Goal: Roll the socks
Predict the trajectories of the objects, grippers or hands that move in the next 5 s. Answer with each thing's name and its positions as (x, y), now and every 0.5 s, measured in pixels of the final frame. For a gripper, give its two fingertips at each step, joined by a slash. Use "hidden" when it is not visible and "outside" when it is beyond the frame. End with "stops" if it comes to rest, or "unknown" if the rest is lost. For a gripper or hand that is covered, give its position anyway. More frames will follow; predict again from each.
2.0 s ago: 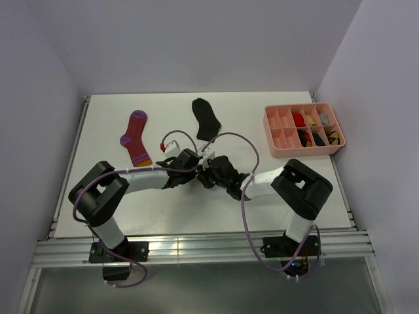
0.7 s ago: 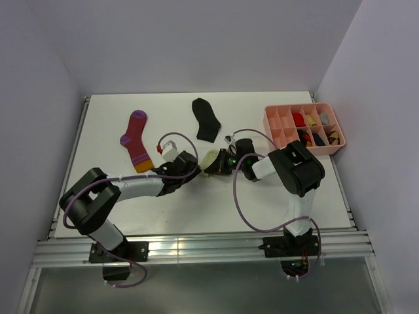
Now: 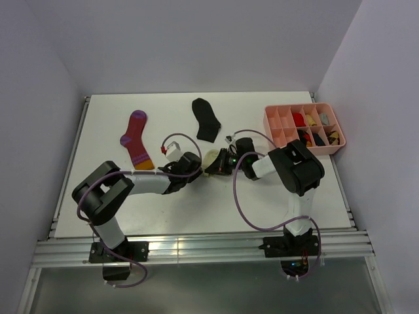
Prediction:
robot's right gripper: (207, 171)/(207, 171) (210, 170)/(211, 170) (207, 172)/(211, 170) (202, 175)/(207, 172) (202, 172)/(203, 171) (203, 172)/(203, 172) (203, 174)/(203, 174) (203, 174)/(203, 174) (203, 173)/(204, 173) (208, 163)/(211, 162) (207, 179)/(213, 174)

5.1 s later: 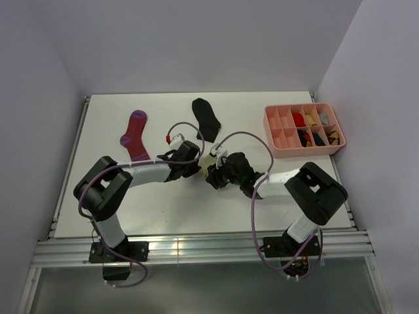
robot's left gripper: (197, 169)/(197, 169) (198, 170)/(198, 170) (198, 169)/(198, 169) (192, 170)/(196, 168) (183, 172)/(191, 167) (187, 173)/(196, 166) (188, 174)/(197, 167) (190, 173)/(196, 168) (197, 169)/(197, 168) stops
robot's right gripper: (206, 179)/(212, 174) (200, 179)/(205, 172) (200, 176)/(203, 173) (200, 174)/(200, 174) (201, 174)/(201, 174) (201, 175)/(201, 175) (202, 174)/(202, 174) (202, 174)/(202, 174) (203, 173)/(204, 173) (205, 168)/(210, 167) (202, 176)/(207, 171)

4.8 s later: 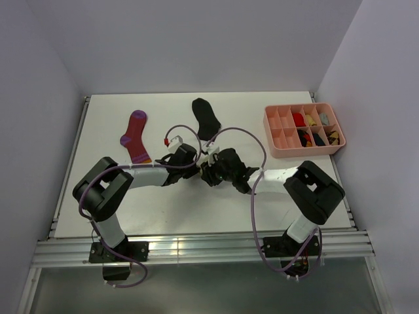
robot's left gripper: (198, 169)/(198, 169) (197, 170)/(198, 169) (196, 169)/(197, 169) (187, 173)/(197, 167) (190, 172)/(199, 165) (197, 168)/(201, 164) (200, 166)/(201, 165) (199, 166)/(199, 166) (199, 166)/(199, 166) (198, 166)/(198, 165) (188, 167)/(196, 162)
robot's right gripper: (202, 177)/(207, 173) (201, 175)/(205, 170) (200, 174)/(200, 174) (203, 170)/(203, 170) (206, 170)/(206, 170) (206, 170)/(206, 170) (208, 169)/(211, 169) (204, 173)/(207, 170) (203, 173)/(207, 170) (201, 173)/(205, 170) (199, 171)/(199, 171)

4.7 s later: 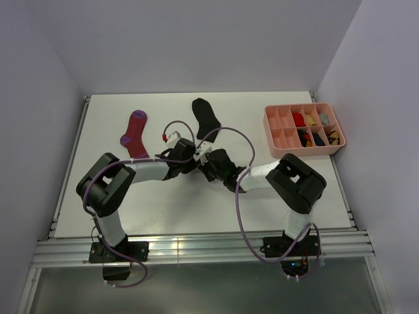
robot's left gripper: (197, 165)/(197, 164) (185, 169)/(196, 162) (185, 172)/(196, 164) (187, 172)/(195, 166) (193, 167)/(193, 167) (195, 168)/(195, 168) (195, 169)/(195, 169) (196, 169)/(196, 169) (197, 169)/(197, 169) (197, 169)/(197, 169) (193, 168)/(197, 166)
robot's right gripper: (202, 170)/(202, 170) (199, 172)/(199, 172) (199, 174)/(199, 174) (199, 175)/(199, 175) (199, 171)/(202, 172) (199, 175)/(207, 168) (200, 174)/(206, 167) (199, 179)/(204, 173) (201, 178)/(206, 172) (199, 178)/(203, 174) (200, 173)/(200, 173)

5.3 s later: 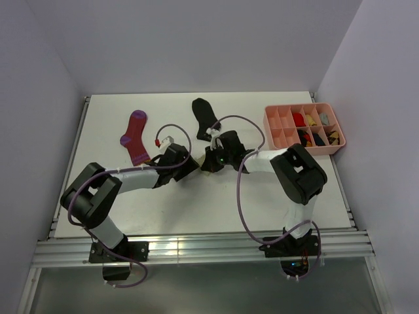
robot's left gripper: (186, 172)/(198, 165) (186, 171)/(197, 163) (193, 166)/(198, 162) (198, 164)/(198, 164) (197, 165)/(197, 165) (197, 166)/(197, 166) (196, 166)/(197, 165) (186, 170)/(195, 164) (191, 168)/(199, 163) (200, 165)/(200, 165) (201, 166)/(201, 166)
robot's right gripper: (202, 169)/(202, 169) (204, 171)/(204, 171) (204, 171)/(204, 171) (204, 167)/(208, 168) (201, 173)/(207, 168) (201, 176)/(207, 169) (203, 173)/(203, 173) (206, 172)/(206, 172) (204, 174)/(204, 174) (205, 173)/(207, 173) (203, 167)/(209, 164)

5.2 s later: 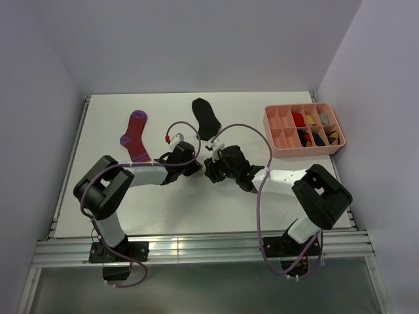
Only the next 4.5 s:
robot's left gripper: (201, 166)/(201, 166) (201, 166)/(201, 166) (195, 167)/(201, 163) (187, 169)/(199, 161) (190, 171)/(198, 165) (197, 168)/(197, 168) (199, 167)/(199, 167) (199, 168)/(199, 168) (192, 170)/(202, 165) (189, 172)/(199, 165)
robot's right gripper: (205, 174)/(211, 168) (204, 179)/(210, 173) (204, 175)/(204, 175) (203, 175)/(203, 175) (203, 178)/(203, 178) (205, 174)/(208, 174) stops

